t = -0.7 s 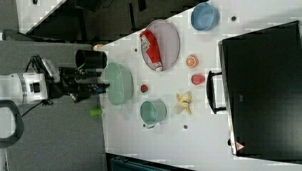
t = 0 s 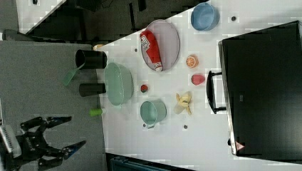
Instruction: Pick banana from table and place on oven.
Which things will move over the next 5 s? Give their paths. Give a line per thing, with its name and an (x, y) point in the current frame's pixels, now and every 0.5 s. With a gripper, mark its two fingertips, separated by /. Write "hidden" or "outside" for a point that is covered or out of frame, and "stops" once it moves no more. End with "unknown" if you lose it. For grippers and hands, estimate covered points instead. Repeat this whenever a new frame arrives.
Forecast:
peeled banana plush toy: (183, 102) (183, 102) (183, 102) (183, 102) (183, 102) (184, 101) (169, 101) (142, 103) (160, 102) (204, 100) (242, 100)
black two-finger gripper: (71, 118)/(86, 142) (114, 107)/(127, 127) (155, 96)/(165, 113) (164, 96)/(174, 111) (173, 95)/(183, 109) (178, 97)/(183, 105) (164, 98)/(167, 104) (137, 99)/(140, 106) (154, 99)/(158, 106) (197, 97)/(200, 105) (234, 97)/(238, 105)

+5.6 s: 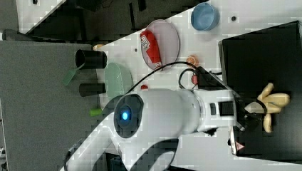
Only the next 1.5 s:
peeled banana plush toy: (268, 106) (267, 109) stops
black two-finger gripper: (259, 101)/(265, 111) (216, 95)/(235, 111) (159, 94)/(182, 116) (93, 102)/(107, 129)

